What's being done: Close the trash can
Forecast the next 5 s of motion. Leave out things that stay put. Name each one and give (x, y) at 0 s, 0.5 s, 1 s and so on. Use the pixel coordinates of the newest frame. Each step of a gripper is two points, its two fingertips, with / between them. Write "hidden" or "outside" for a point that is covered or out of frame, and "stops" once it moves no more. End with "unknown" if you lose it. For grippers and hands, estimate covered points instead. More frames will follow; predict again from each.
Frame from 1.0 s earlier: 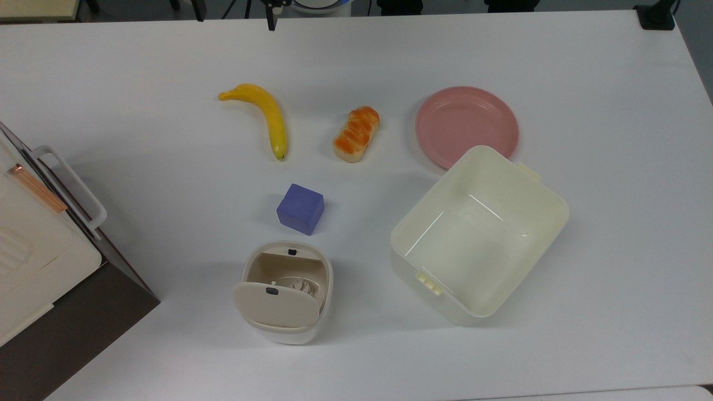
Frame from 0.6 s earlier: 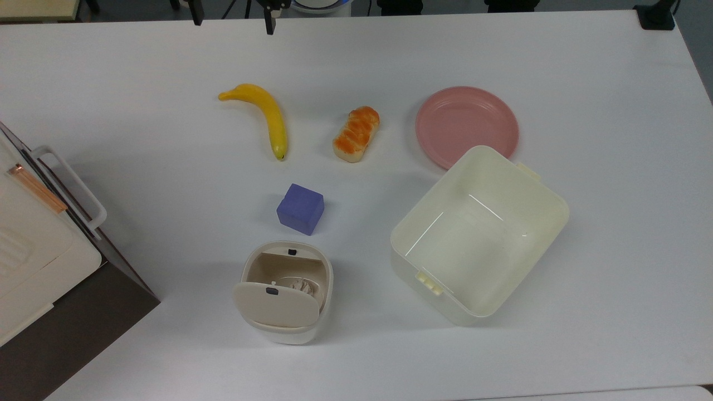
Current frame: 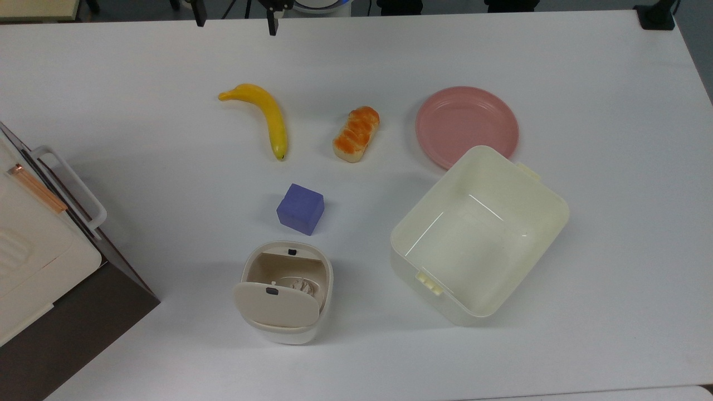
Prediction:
gripper: (206, 24)/(271, 32) (207, 25)/(272, 33) (210, 26)/(275, 33) (213, 26)/(278, 34) (225, 34)/(280, 40) (264, 111)/(265, 111) (258, 200)/(258, 200) (223, 238)/(223, 238) (251, 289)/(251, 290) (258, 304)/(258, 304) (255, 298)/(255, 299)

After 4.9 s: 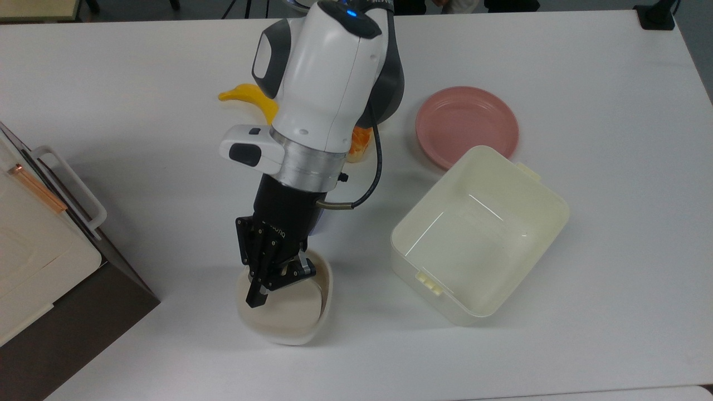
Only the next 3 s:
gripper: (256, 303)/(256, 303) (261, 276)/(261, 277) (270, 261)/(271, 261) (276, 256)/(276, 256) (281, 249)/(284, 251) (263, 198)/(277, 205) (251, 74)/(281, 75)

